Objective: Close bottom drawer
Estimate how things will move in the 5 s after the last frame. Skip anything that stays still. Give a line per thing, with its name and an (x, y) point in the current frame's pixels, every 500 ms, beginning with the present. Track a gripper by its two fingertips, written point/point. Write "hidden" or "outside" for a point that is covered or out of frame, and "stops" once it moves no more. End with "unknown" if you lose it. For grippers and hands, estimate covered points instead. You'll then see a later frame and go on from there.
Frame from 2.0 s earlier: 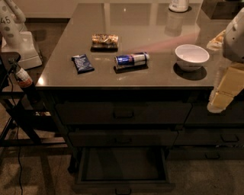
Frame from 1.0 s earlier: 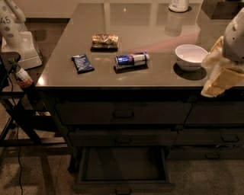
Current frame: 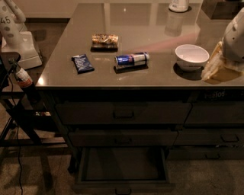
robot gripper with yellow fingers: (203, 80)/(202, 76) (193, 104)/(193, 100) (181, 135)/(181, 132) (178, 141)/(178, 138) (169, 157)/(169, 154) (159, 175)/(159, 172) (154, 182)/(155, 179) (153, 189)/(154, 186) outside outside outside

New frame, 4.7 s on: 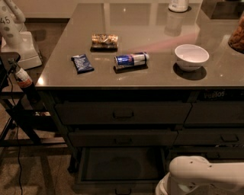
dark gray drawer: (124, 168) (124, 168) (124, 168) (124, 168) (124, 168) (124, 168) (124, 168) (124, 168) (123, 167) (123, 165) (123, 163)

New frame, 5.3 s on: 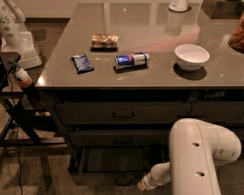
dark gray drawer: (123, 162) (123, 158) (123, 153) (123, 153) (123, 152) (123, 149) (123, 149) (122, 147) stops
robot gripper with yellow fingers: (138, 185)/(138, 183) (139, 178)/(139, 176) (140, 173)/(140, 171) (140, 172)/(140, 170) (140, 170)/(140, 168) (139, 168)/(139, 166) (138, 166)/(138, 164) (138, 164)/(138, 161) (139, 161)/(139, 159) (139, 160)/(139, 158) (141, 160)/(141, 158)

